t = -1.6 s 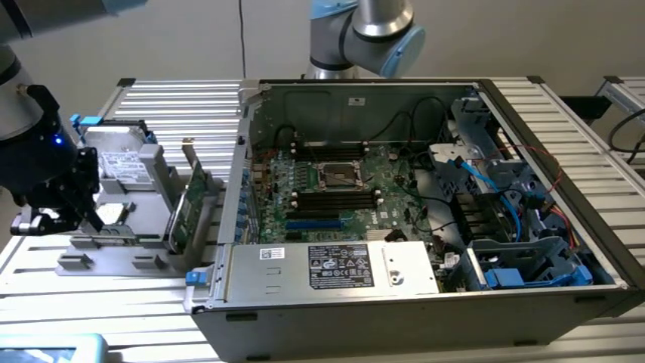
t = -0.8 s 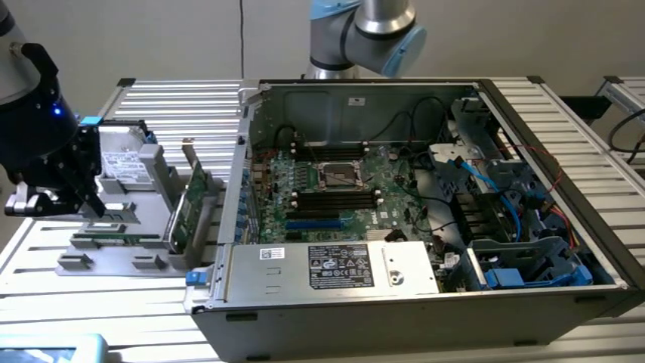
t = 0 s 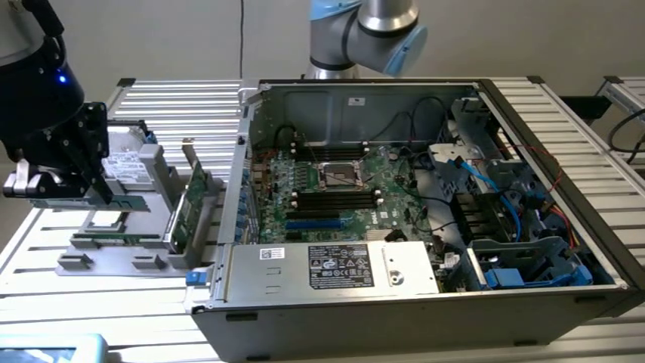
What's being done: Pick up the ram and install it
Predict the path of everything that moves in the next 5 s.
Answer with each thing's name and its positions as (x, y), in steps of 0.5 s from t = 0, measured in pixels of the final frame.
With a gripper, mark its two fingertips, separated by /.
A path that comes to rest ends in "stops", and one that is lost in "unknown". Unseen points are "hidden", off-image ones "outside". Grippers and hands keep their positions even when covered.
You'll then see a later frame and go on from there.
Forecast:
green RAM stick: (88, 203) (94, 191) (104, 182) (120, 176) (138, 172) (160, 172) (182, 170) (206, 170) (228, 169) (250, 168) (273, 164)
gripper: (103, 202)/(102, 203) (109, 192)/(108, 193) (120, 179)/(119, 180) (135, 172)/(134, 173) (157, 170)/(157, 172) (180, 169)/(180, 171) (203, 168)/(202, 170) (225, 168)/(225, 169) (248, 167)/(247, 168) (270, 166)/(270, 167) (291, 162)/(291, 164)

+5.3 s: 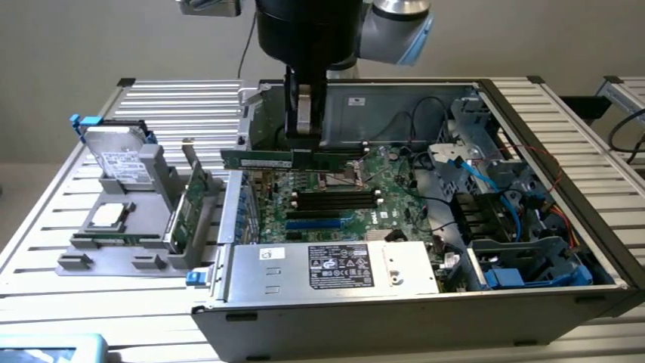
green RAM stick: (285, 161) (302, 156) (316, 152) (326, 147) (334, 142) (337, 139) (341, 137) (344, 134) (344, 136) (343, 139) (342, 142)
gripper: (303, 159)/(303, 161) (321, 154)/(321, 156) (336, 149)/(337, 151) (344, 145)/(345, 146) (350, 139)/(350, 141) (354, 136)/(354, 137) (358, 133)/(358, 135) (360, 131)/(360, 132) (359, 133)/(359, 134) (358, 136)/(358, 137) (356, 138)/(357, 139)

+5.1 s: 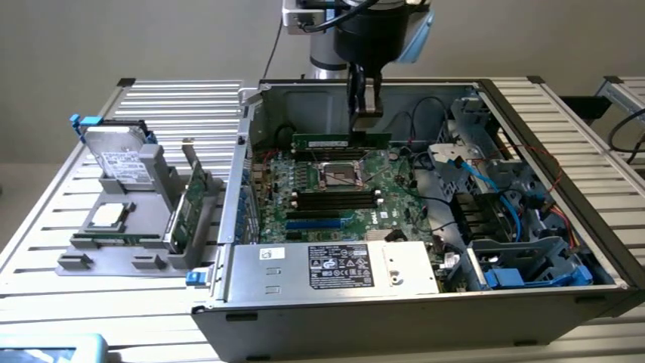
green RAM stick: (342, 142) (341, 144) (340, 145) (340, 147) (340, 152) (340, 155) (340, 156) (340, 158) (340, 161) (340, 164) (340, 167)
gripper: (356, 139)/(356, 140) (355, 140)/(355, 141) (354, 141)/(354, 142) (354, 144)/(354, 145) (354, 148)/(354, 149) (355, 152)/(355, 153) (354, 153)/(354, 154) (353, 155)/(353, 156) (353, 159)/(353, 160) (352, 161)/(352, 162) (352, 165)/(352, 166)

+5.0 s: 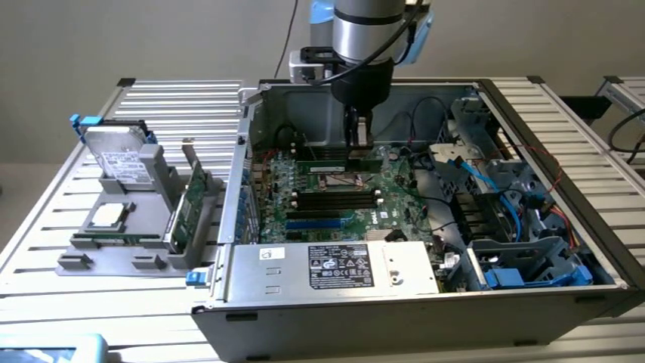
green RAM stick: (340, 167) (339, 169) (339, 172) (339, 176) (338, 177) (338, 179) (338, 180) (338, 181) (338, 184) stops
gripper: (352, 165)/(352, 166) (351, 168)/(351, 169) (350, 169)/(350, 170) (350, 173)/(350, 174) (350, 175)/(350, 176) (350, 177)/(350, 177) (350, 178)/(350, 179) (350, 179)/(350, 180) stops

